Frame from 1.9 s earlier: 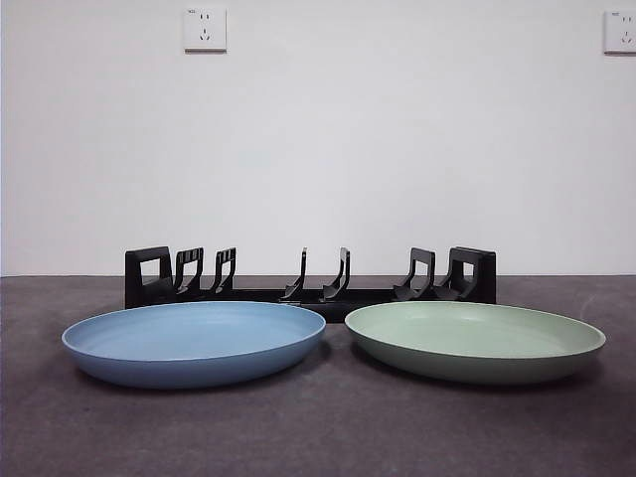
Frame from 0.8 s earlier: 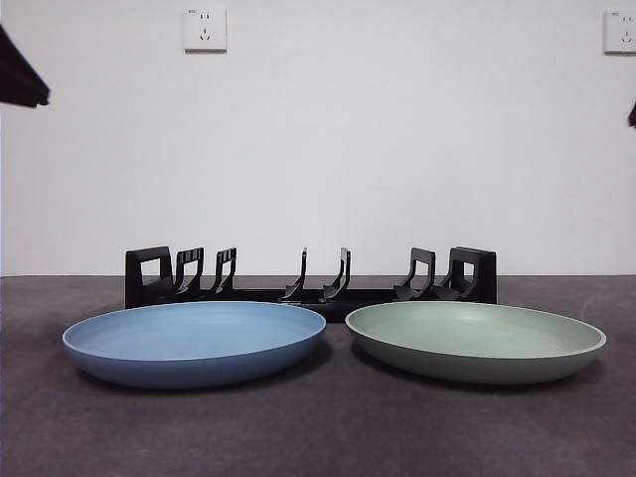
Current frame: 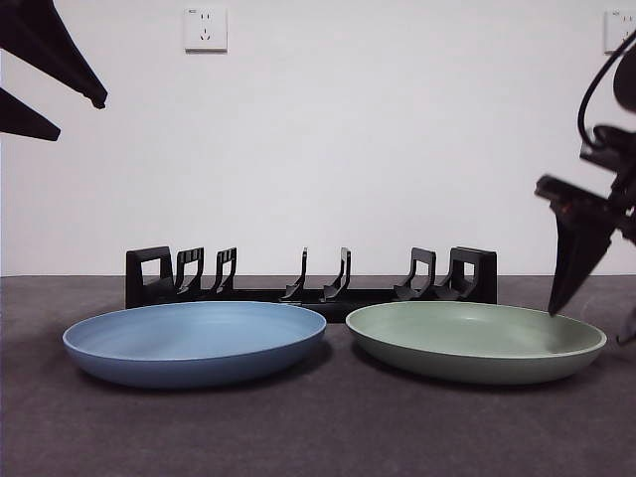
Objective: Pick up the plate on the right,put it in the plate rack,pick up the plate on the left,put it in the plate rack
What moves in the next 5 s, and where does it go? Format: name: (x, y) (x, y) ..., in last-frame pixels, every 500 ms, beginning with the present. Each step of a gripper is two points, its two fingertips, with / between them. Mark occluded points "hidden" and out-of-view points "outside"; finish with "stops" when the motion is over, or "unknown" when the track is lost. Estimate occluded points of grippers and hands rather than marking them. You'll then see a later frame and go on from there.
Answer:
green plate: (475, 341) (475, 340) (482, 279) (486, 186) (445, 112) (430, 97) (427, 99) (397, 109) (342, 106) (281, 82) (245, 131)
left gripper: (102, 105)/(59, 135) (100, 116)/(58, 144) (143, 90)/(106, 105) (207, 48)/(180, 47) (305, 68)/(292, 58) (344, 122)/(341, 70) (351, 128)/(353, 84) (355, 130)/(355, 90) (344, 110)/(336, 88) (300, 53)/(286, 44) (261, 84)/(246, 81)
right gripper: (552, 314)/(620, 342) (580, 343)/(598, 342) (587, 277)/(604, 276) (594, 174)/(613, 173) (555, 97)/(573, 104) (541, 84)/(559, 97) (540, 84)/(560, 96) (514, 67)/(533, 100) outside outside outside

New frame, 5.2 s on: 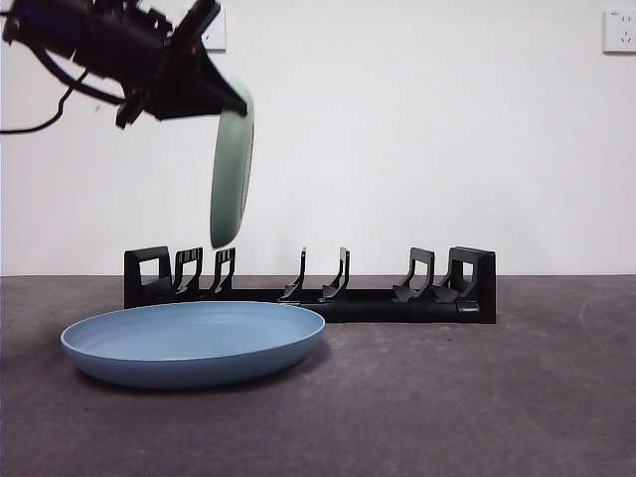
green plate: (233, 164) (214, 183) (210, 208) (212, 224) stops
blue plate: (194, 343) (194, 343) (194, 343) (194, 343) (194, 343) (194, 343) (194, 343) (234, 264) (318, 171) (357, 147) (360, 146)
left gripper: (245, 111)/(231, 110) (229, 132)/(215, 130) (226, 143)/(204, 150) (221, 107)/(183, 130) (163, 31)/(127, 59) (119, 8)/(85, 38) (119, 14)/(86, 43) (157, 33)/(149, 35) (239, 146)/(249, 85) (299, 198)/(304, 126) (337, 168)/(335, 129)
right gripper: outside outside outside outside (361, 126)/(446, 183) (308, 278)/(371, 306) (309, 326)/(336, 332) (355, 266)/(370, 263) (435, 169)/(452, 172) (453, 109)/(493, 125) (422, 53)/(499, 86)

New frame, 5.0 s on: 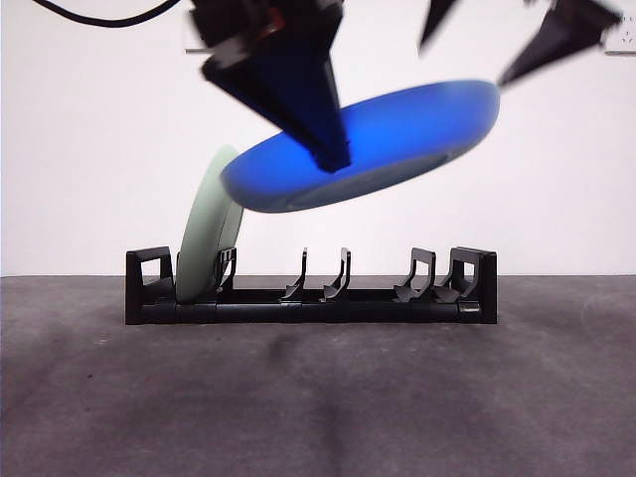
blue plate: (360, 146) (354, 82) (335, 118) (337, 142) (325, 166) (331, 173) (336, 199) (339, 226) stops
left gripper: (339, 167)/(336, 129) (381, 42)/(363, 36) (353, 70)/(336, 70) (358, 95)/(342, 94) (347, 126)/(331, 125) (353, 137)/(337, 136) (352, 151)/(334, 152) (351, 166)/(319, 175) (347, 128)/(308, 142) (333, 66)/(303, 77) outside
right gripper: (420, 51)/(499, 84) outside outside outside outside outside outside outside outside (570, 0)/(601, 15) (586, 0)/(615, 14)

